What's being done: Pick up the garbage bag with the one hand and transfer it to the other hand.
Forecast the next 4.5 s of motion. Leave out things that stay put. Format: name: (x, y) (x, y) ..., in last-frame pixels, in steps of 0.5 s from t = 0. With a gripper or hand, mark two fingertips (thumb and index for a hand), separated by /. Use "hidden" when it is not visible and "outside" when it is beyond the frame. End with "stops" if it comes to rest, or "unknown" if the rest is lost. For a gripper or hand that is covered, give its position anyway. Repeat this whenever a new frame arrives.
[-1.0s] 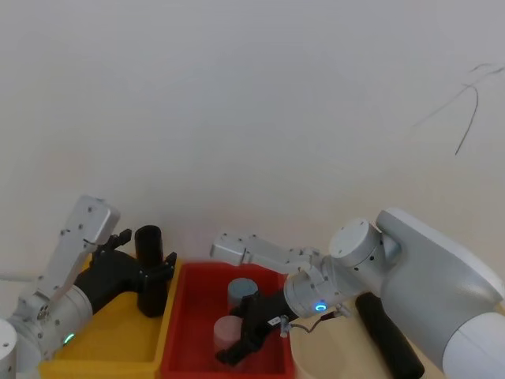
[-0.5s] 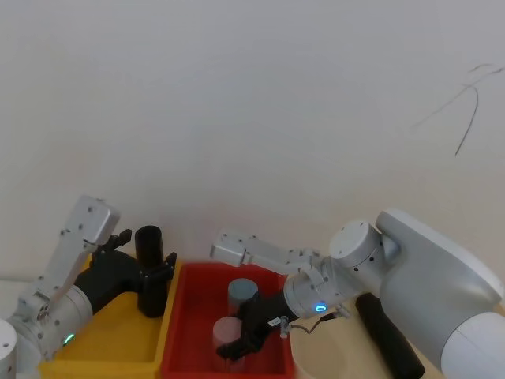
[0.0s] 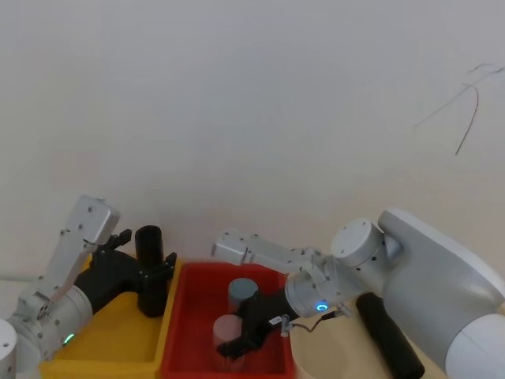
pink lidded canister: (229, 343) (249, 313) (270, 283) (293, 262) (324, 276) (319, 351) stops
right robot hand: (219, 348)/(231, 316) (239, 318)/(253, 286) (259, 288)/(276, 255) (281, 267)/(300, 234) (311, 279)/(332, 249) (314, 301)/(342, 263) (312, 300)/(342, 263) (298, 279)/(335, 248) (284, 267)/(329, 245) (274, 261)/(325, 246)
robot's right gripper: (218, 350)/(226, 322) (223, 329)/(232, 300) (243, 293)/(253, 263) (286, 262)/(302, 234) (312, 279)/(329, 253) (314, 303)/(339, 266) (314, 305)/(340, 269) (299, 282)/(333, 250) (276, 265)/(320, 243) (273, 262)/(322, 246)

